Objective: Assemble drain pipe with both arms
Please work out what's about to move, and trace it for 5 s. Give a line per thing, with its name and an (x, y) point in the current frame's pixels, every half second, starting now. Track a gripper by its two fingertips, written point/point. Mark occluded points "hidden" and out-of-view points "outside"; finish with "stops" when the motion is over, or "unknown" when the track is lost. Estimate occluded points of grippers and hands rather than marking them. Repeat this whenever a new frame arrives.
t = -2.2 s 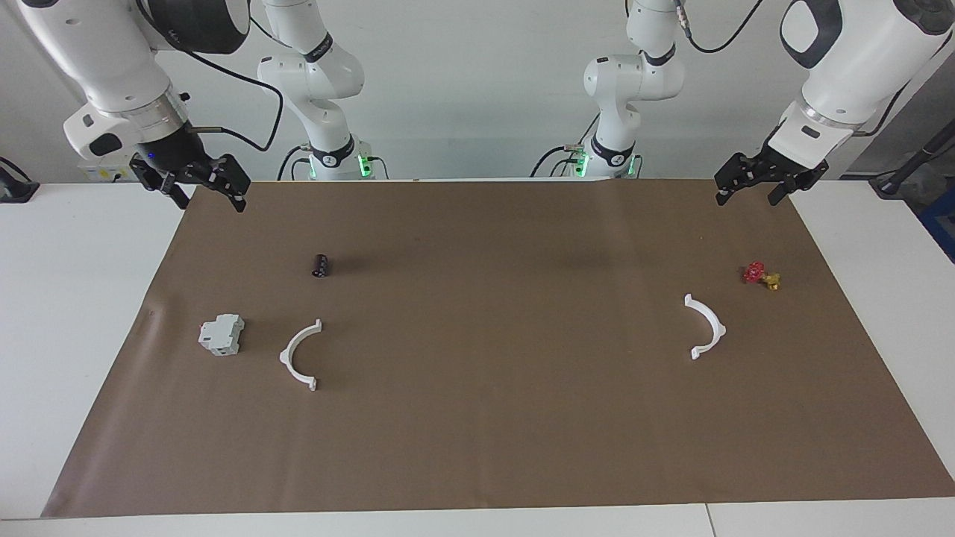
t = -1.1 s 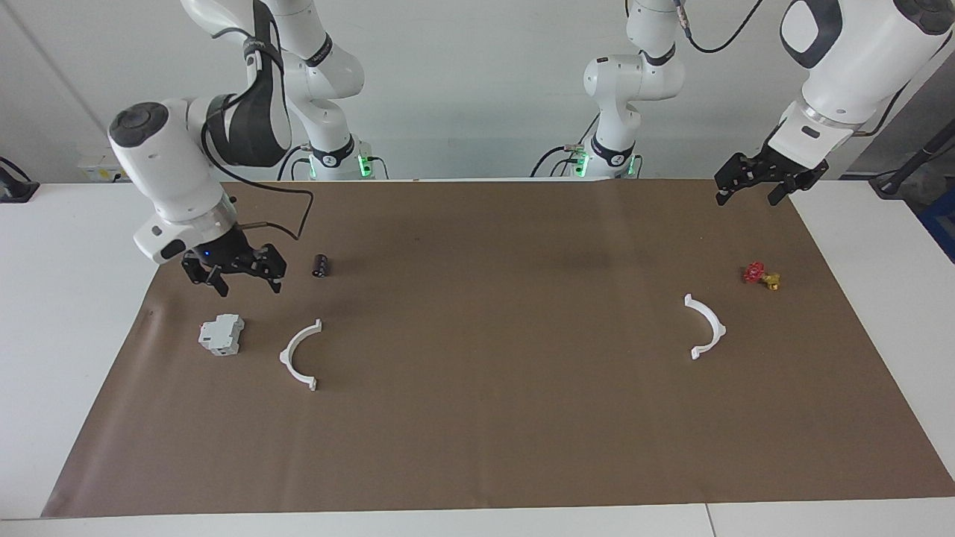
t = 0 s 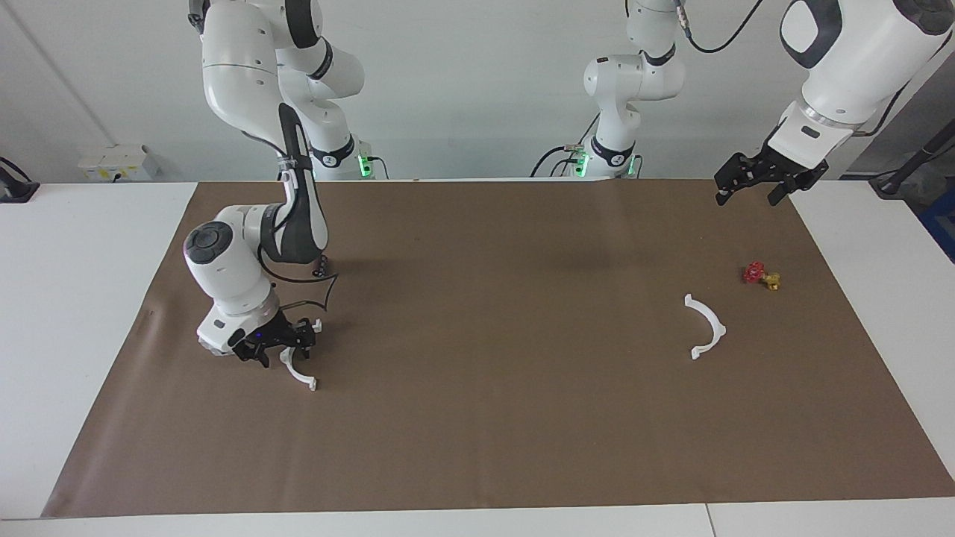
white half-ring pipe clamp: (298, 354) (299, 350) (306, 346) (366, 342) (449, 336) (469, 333) (479, 330) (487, 329) stops
robot's right gripper: (266, 363)/(304, 355) (278, 360)/(289, 358) (286, 353)/(296, 352) (379, 341)/(389, 340) (436, 340)/(445, 339) (455, 334)/(465, 334) (465, 335)/(474, 335) (473, 332)/(482, 331) (472, 328)/(499, 325) (448, 326)/(491, 326) (344, 327)/(390, 335)

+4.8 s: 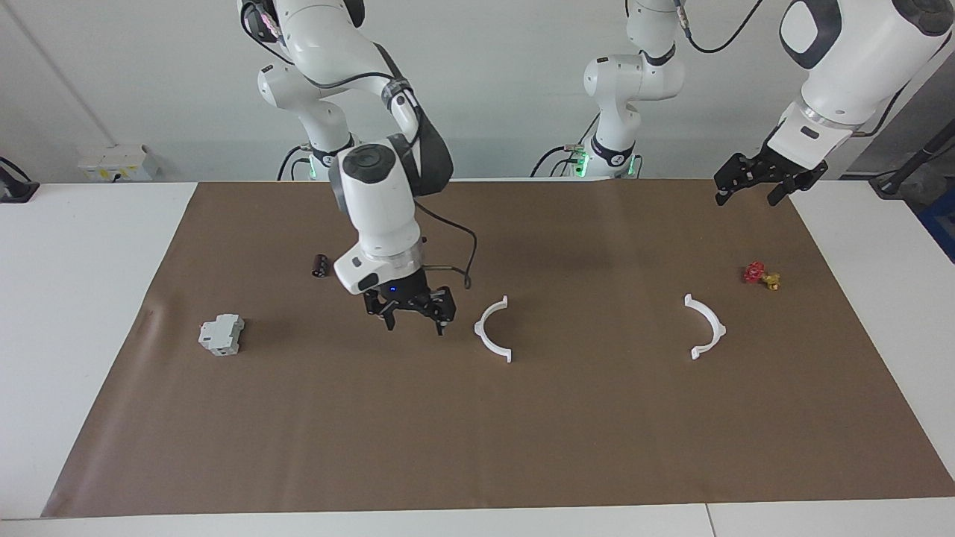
white half-ring pipe clamp: (707, 327) (707, 327) (707, 327) (707, 327) (707, 327) (707, 327) (707, 327) (707, 327) (707, 327) (705, 333) (664, 329)
robot's left gripper: (725, 200)/(773, 199) (722, 209)/(770, 209) (725, 252)/(771, 249) (725, 294)/(769, 289) (719, 317)/(761, 312) (712, 322)/(751, 316) (706, 331)/(742, 324) (706, 332)/(741, 325) (710, 335)/(734, 331) (718, 336)/(726, 334) (679, 333)/(687, 331)
robot's right gripper: (394, 327)/(440, 332) (282, 315)/(330, 324) (180, 250)/(230, 258) (150, 208)/(200, 214) (164, 211)/(217, 212) (190, 213)/(244, 212) (200, 205)/(254, 205) stops

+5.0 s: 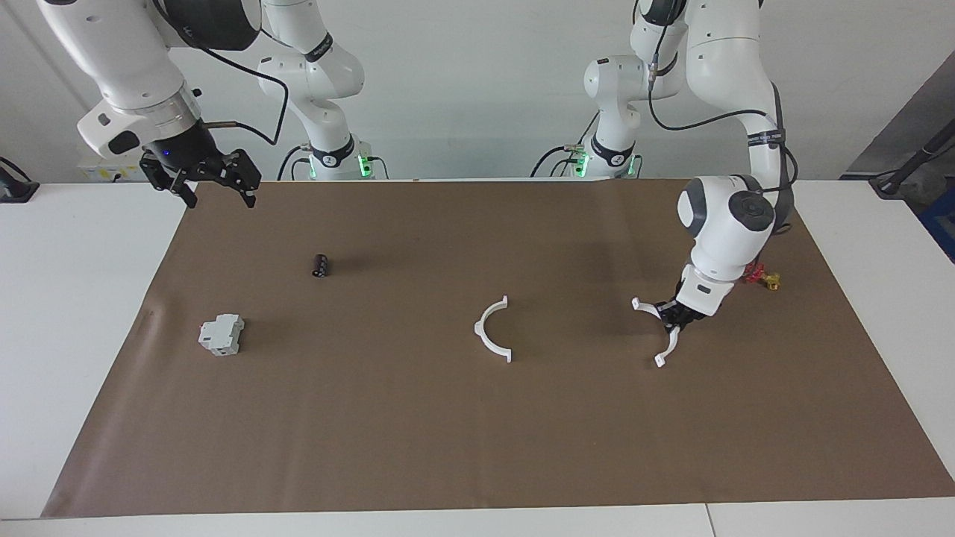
white half-ring pipe clamp: (660, 328) (609, 324) (578, 322) (565, 334) (547, 331) (533, 329) stops
robot's left gripper: (673, 331)/(681, 330) (621, 324)/(629, 322) (591, 323)/(600, 321) (577, 336)/(586, 335) (547, 330)/(556, 329) (545, 330)/(554, 329) (543, 334)/(551, 333) stops

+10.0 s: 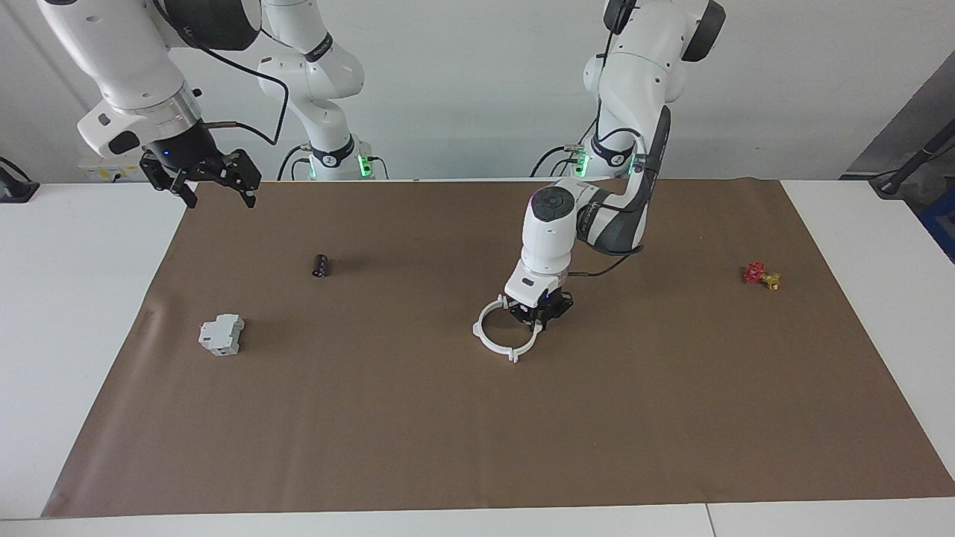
robot's left gripper: (534, 330)/(542, 329) (531, 330)/(545, 328) (521, 329)/(560, 323) (552, 320)/(591, 310) (609, 322)/(651, 313) (684, 310)/(729, 306) (752, 287)/(799, 288) (766, 280)/(814, 283) (773, 271)/(822, 274) (746, 242)/(794, 240) (715, 211)/(762, 206)

